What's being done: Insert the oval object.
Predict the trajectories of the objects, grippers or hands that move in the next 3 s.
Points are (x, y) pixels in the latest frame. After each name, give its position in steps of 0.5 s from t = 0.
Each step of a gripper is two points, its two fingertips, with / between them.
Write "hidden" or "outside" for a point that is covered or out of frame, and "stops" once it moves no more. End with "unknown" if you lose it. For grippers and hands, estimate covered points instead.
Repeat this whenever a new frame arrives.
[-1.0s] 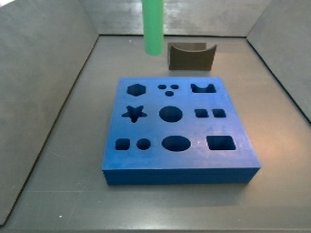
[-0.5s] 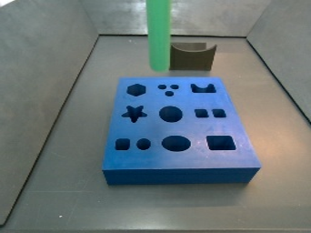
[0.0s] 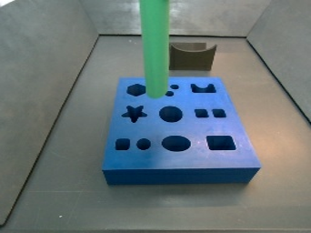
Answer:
green oval peg: (155, 40) (151, 57) (146, 72) (149, 87) (168, 94) (179, 98) (183, 101)
gripper: outside (164, 27)/(133, 21) (153, 53)/(134, 42) (147, 76)/(141, 61) (164, 83)/(163, 67) (178, 86)/(179, 70) (179, 90)/(180, 74)

